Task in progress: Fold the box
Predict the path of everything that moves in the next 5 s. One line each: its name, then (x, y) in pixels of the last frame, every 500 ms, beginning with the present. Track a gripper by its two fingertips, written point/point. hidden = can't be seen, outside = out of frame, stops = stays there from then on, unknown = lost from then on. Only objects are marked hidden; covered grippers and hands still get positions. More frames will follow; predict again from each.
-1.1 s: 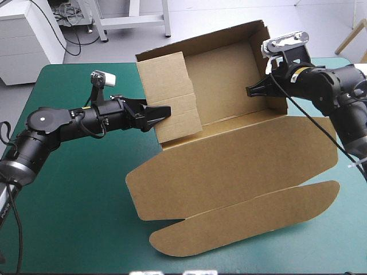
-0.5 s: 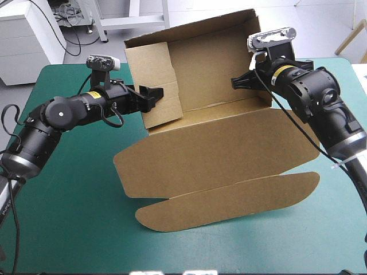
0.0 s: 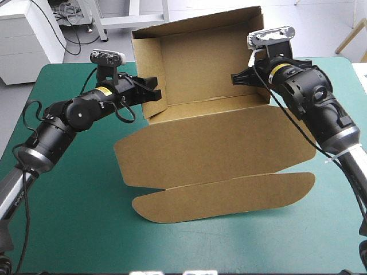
brown cardboard box: (212, 121) (208, 143) (205, 165) (200, 185) (198, 192) (200, 192) (200, 189) (199, 187) stops
left gripper: (161, 95)/(155, 93) (162, 106)/(155, 106) (162, 118)/(156, 118) (161, 133)/(155, 134) (162, 142)/(155, 145) (157, 145)/(151, 150) (138, 147)/(133, 149) (119, 148)/(115, 149) (108, 164)/(105, 164) (112, 207)/(108, 206) (113, 208)/(109, 207)
right gripper: (232, 80)/(237, 81) (226, 94)/(232, 95) (220, 109)/(226, 110) (213, 124)/(220, 125) (207, 132)/(215, 135) (204, 130)/(214, 136) (208, 123)/(218, 129) (212, 117)/(222, 123) (214, 115)/(224, 121) (213, 121)/(222, 127) (210, 123)/(218, 126)

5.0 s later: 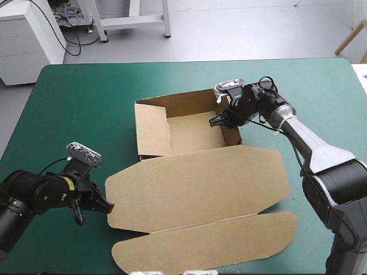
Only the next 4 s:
brown cardboard box: (198, 185) (248, 169) (296, 152) (309, 153) stops
left gripper: (113, 208)/(110, 207) (113, 207)/(110, 207) (113, 207)/(109, 206) (111, 205)/(108, 204) (110, 204)/(107, 203) (110, 202)/(107, 202) (101, 214)/(97, 214) (78, 246)/(75, 246) (80, 264)/(76, 264)
right gripper: (210, 123)/(218, 125) (267, 108)/(275, 111) (324, 93)/(331, 96) (344, 94)/(349, 101) (347, 85)/(356, 97) (327, 86)/(337, 93) (297, 136)/(302, 136) (287, 227)/(291, 226) (287, 246)/(291, 246)

